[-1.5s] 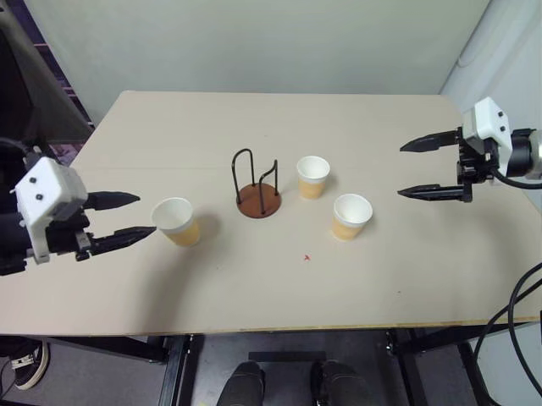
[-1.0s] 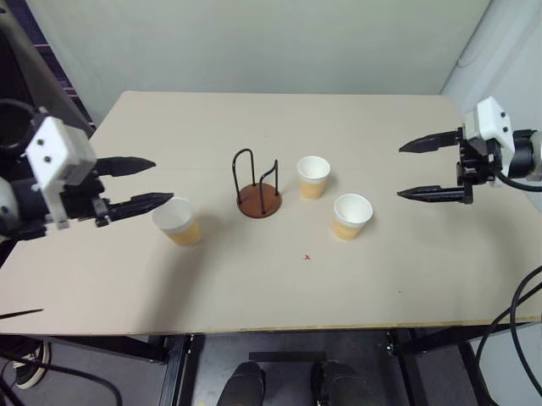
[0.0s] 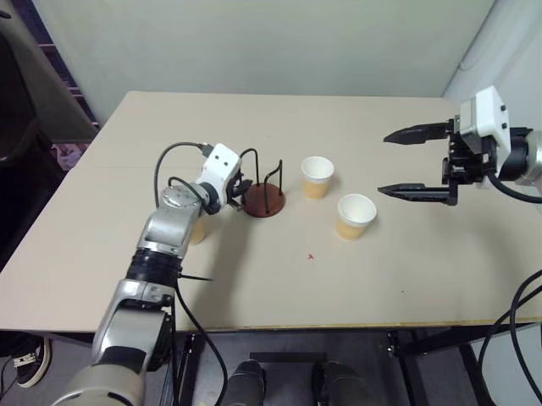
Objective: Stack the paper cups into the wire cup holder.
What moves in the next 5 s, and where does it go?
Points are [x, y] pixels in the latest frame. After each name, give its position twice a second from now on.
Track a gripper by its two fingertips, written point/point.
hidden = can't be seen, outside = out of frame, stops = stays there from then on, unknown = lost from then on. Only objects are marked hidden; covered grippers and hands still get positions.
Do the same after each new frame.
wire cup holder with round wooden base: [257, 188] [282, 217] [307, 246] [299, 256] stops
tan and white paper cup: [353, 217] [353, 217] [353, 217] [353, 217] [353, 217] [353, 217] [354, 199] [349, 146] [310, 222] [298, 251] [298, 251]
left gripper: [243, 174]/[253, 181] [271, 200]/[277, 206] [299, 226]/[301, 232] [304, 233]/[305, 244] [291, 223]/[296, 253] [240, 187]/[253, 218] [203, 203]/[212, 243] [182, 197]/[191, 236] [181, 199]/[192, 237] [185, 200]/[196, 236] [211, 192]/[224, 225]
right gripper: [383, 140]/[378, 189] [377, 167]/[377, 216] [371, 195]/[377, 242] [368, 199]/[373, 246] [361, 197]/[364, 240] [347, 208]/[351, 240] [358, 202]/[351, 212] [373, 140]/[356, 160] [330, 196]/[333, 223] [309, 152]/[316, 200] [308, 160]/[305, 195]

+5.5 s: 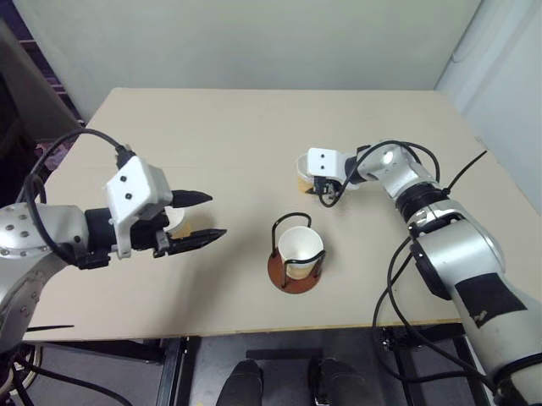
tan and white paper cup: [298, 251] [298, 251] [298, 251] [298, 251] [298, 251] [298, 251] [298, 251] [298, 251] [299, 251] [303, 247] [307, 244]
tan and white paper cup: [313, 177] [314, 183] [316, 190] [310, 210] [296, 244] [296, 244] [296, 244] [296, 244] [297, 244] [302, 242] [307, 239]
tan and white paper cup: [175, 222] [175, 222] [175, 222] [175, 222] [175, 222] [175, 222] [174, 221] [179, 204] [225, 166] [263, 190] [301, 214]
left gripper: [213, 198]/[227, 231] [214, 209]/[224, 244] [215, 220]/[221, 258] [207, 225]/[212, 262] [204, 223]/[211, 261] [185, 215]/[191, 248] [174, 212]/[179, 237] [183, 212]/[187, 219] [222, 176]/[231, 184] [256, 198]/[260, 208] [290, 219]/[290, 232]
right gripper: [310, 184]/[306, 191] [317, 188]/[312, 198] [325, 193]/[319, 205] [323, 203]/[323, 223] [310, 217]/[325, 251] [335, 187]/[346, 230] [349, 171]/[357, 220] [352, 175]/[359, 224] [365, 181]/[378, 235] [396, 184]/[401, 234] [427, 188]/[423, 233]

